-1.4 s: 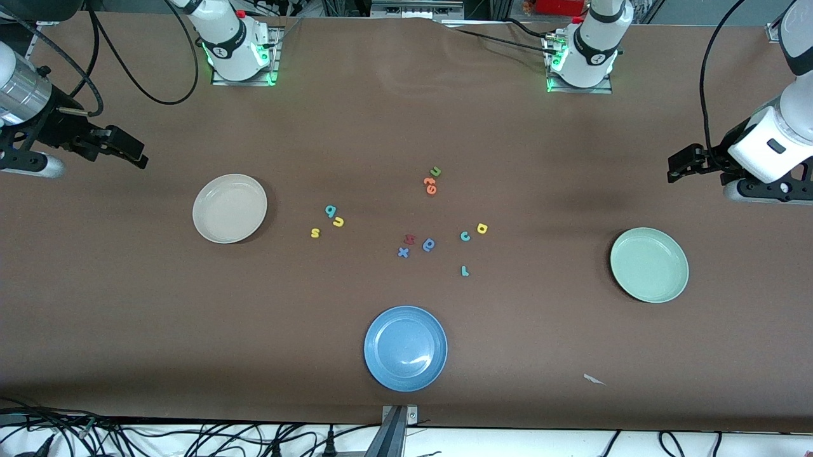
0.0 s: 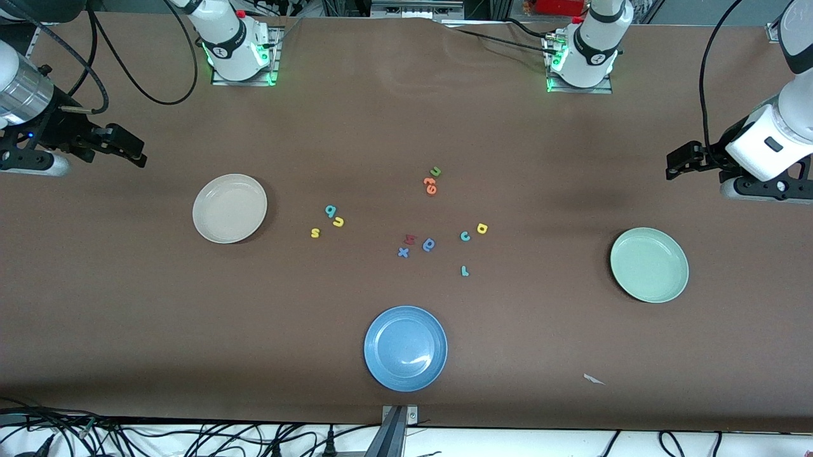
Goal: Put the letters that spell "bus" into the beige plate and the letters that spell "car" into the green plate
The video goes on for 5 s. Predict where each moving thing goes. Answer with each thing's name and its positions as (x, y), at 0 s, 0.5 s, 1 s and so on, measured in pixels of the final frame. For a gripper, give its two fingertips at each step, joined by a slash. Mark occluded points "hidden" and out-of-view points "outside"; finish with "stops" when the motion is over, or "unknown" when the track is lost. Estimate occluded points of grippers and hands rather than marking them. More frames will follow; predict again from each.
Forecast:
robot's right gripper: (95, 159)/(143, 163) (99, 159)/(149, 162) (98, 160)/(149, 161) (98, 163)/(149, 162) (101, 163)/(151, 163) (103, 164)/(153, 163) (103, 164)/(153, 163) (105, 161)/(154, 160) (112, 158)/(160, 155) stops

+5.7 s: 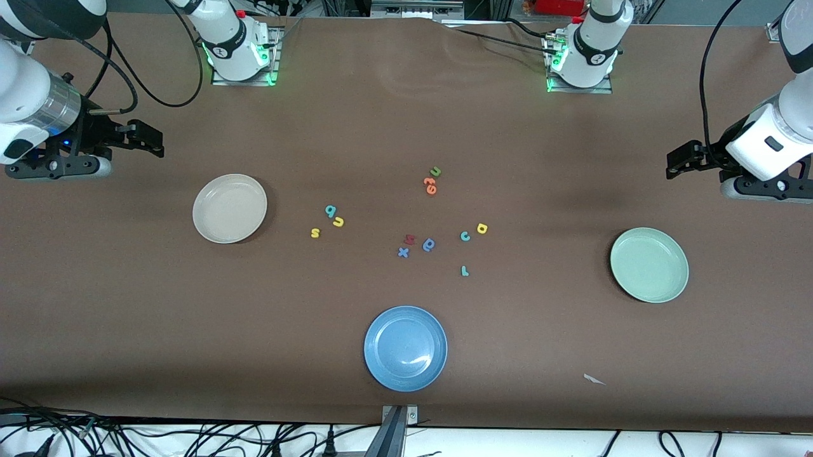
robot's left gripper: (669, 174)/(718, 177) (669, 174)/(718, 177) (669, 174)/(718, 177) (661, 175)/(710, 179) (593, 205)/(637, 212) (511, 224)/(547, 229) (482, 227)/(516, 231) (476, 226)/(507, 230) (473, 226)/(499, 229) (473, 226)/(492, 228) (474, 228)/(488, 229)
robot's right gripper: (113, 156)/(161, 153) (113, 156)/(161, 153) (117, 156)/(164, 152) (190, 185)/(230, 173) (263, 214)/(293, 202) (319, 211)/(342, 209) (322, 212)/(341, 211) (322, 212)/(340, 211) (326, 214)/(334, 213) (284, 218)/(287, 218) (305, 214)/(324, 215)

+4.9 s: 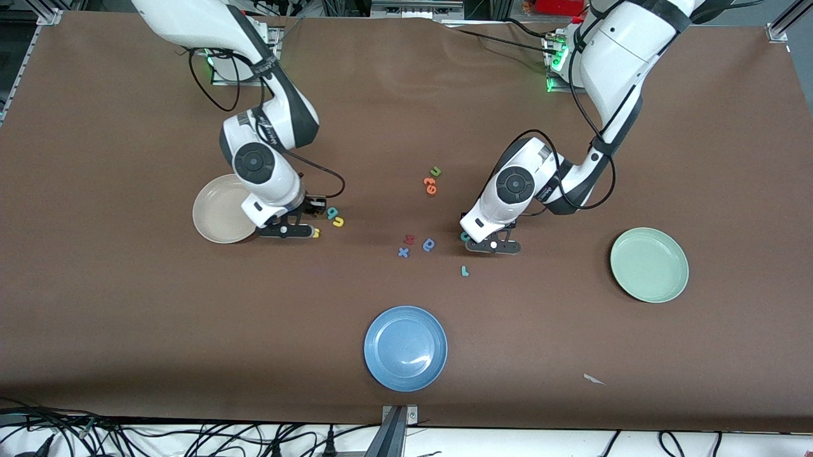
teal letter b: (333, 212) hidden hidden hidden hidden hidden hidden (235, 208) (235, 208) (235, 208) hidden
robot's left gripper: (474, 227)/(488, 228) (475, 228)/(486, 229) (477, 232)/(487, 232) (524, 248)/(535, 249) (618, 259)/(629, 262) (640, 255)/(662, 262) (569, 255)/(604, 262) (489, 244)/(523, 244) (455, 237)/(485, 233) (454, 235)/(477, 232) (456, 237)/(472, 234)
robot's right gripper: (299, 214)/(313, 215) (325, 211)/(342, 212) (327, 213)/(337, 214) (321, 217)/(331, 218) (249, 221)/(260, 220) (224, 210)/(245, 209) (251, 224)/(286, 226) (300, 234)/(316, 236) (302, 237)/(318, 239) (313, 235)/(322, 236) (289, 235)/(297, 236)

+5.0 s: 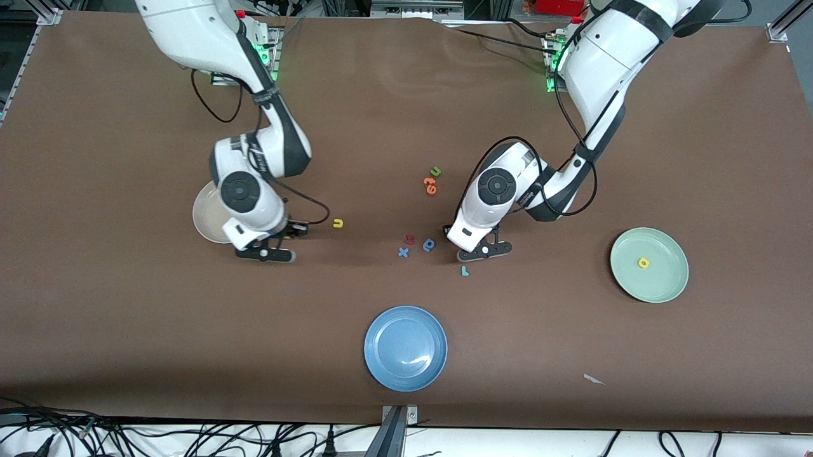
yellow letter u: (338, 223) (338, 223) (338, 223) (338, 223) (338, 223) (338, 223) (337, 223) (302, 226) hidden (217, 193) (217, 193)
robot's left gripper: (456, 237)/(472, 234) (459, 237)/(470, 235) (461, 238)/(469, 236) (469, 247)/(477, 245) (530, 266)/(539, 265) (601, 276)/(610, 277) (657, 270)/(667, 272) (636, 265)/(668, 274) (578, 267)/(613, 271) (494, 259)/(528, 255) (459, 273)/(491, 264)
robot's right gripper: (283, 234)/(291, 235) (236, 203)/(244, 203) (227, 200)/(255, 199) (287, 214)/(315, 212) (326, 218)/(350, 222) (327, 222)/(345, 225) (332, 223)/(343, 225) (305, 232)/(315, 233) (223, 210)/(233, 210) (213, 204)/(232, 202) (188, 218)/(227, 214)

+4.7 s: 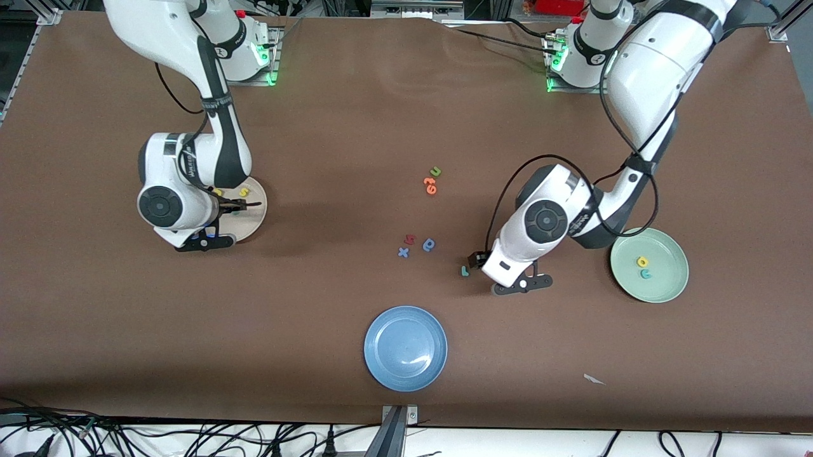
teal letter r: (465, 270) hidden hidden hidden hidden hidden hidden hidden hidden hidden (638, 272)
robot's left gripper: (477, 264)/(511, 258) (456, 273)/(486, 265) (455, 272)/(477, 265) (458, 272)/(473, 267) (459, 272)/(469, 268) (461, 271)/(468, 269) (468, 278)/(474, 276) (531, 285)/(538, 284) (606, 282)/(613, 282) (632, 270)/(639, 271) (624, 265)/(650, 270)
robot's right gripper: (206, 209)/(236, 206) (179, 212)/(221, 208) (147, 193)/(190, 187) (118, 179)/(163, 180) (68, 144)/(117, 145) (79, 147)/(128, 147) stops

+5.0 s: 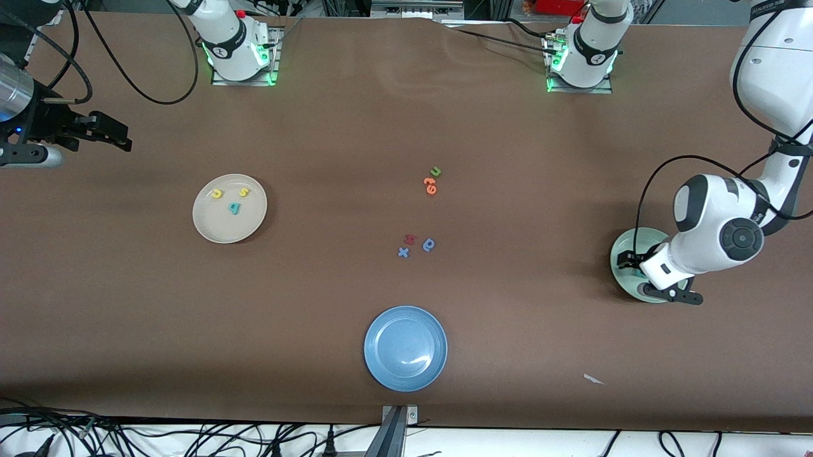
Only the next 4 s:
robot's left gripper: (621, 264)/(649, 270) (605, 259)/(635, 266) (601, 258)/(622, 263) (615, 261)/(636, 266) (624, 262)/(665, 268) (653, 255)/(696, 257) (684, 226)/(734, 231) (707, 178)/(763, 185) (705, 167)/(761, 175)
robot's right gripper: (81, 147)/(129, 147) (80, 146)/(128, 146) (80, 146)/(128, 146) (76, 146)/(123, 147) (75, 147)/(121, 149) (74, 147)/(121, 149) (70, 151)/(118, 153) (65, 166)/(113, 167) (61, 162)/(110, 163)

